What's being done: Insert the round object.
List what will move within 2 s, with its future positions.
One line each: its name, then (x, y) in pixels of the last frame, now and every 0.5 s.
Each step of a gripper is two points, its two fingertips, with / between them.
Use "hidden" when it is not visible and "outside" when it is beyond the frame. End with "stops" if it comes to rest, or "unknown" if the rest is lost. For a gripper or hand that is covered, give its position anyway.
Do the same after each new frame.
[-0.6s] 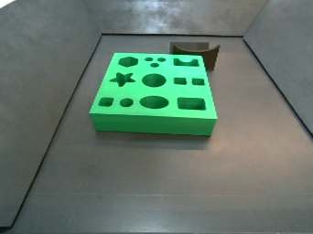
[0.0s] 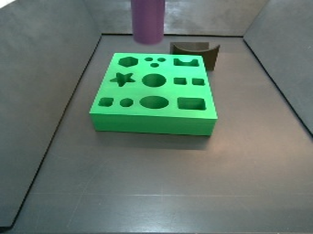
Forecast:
purple cylinder: (148, 8) (148, 37) (152, 54) (153, 68) (154, 77)
robot gripper: outside (132, 35)/(164, 35) (137, 51)/(168, 51) (139, 65)/(168, 66) (140, 74)/(168, 75)

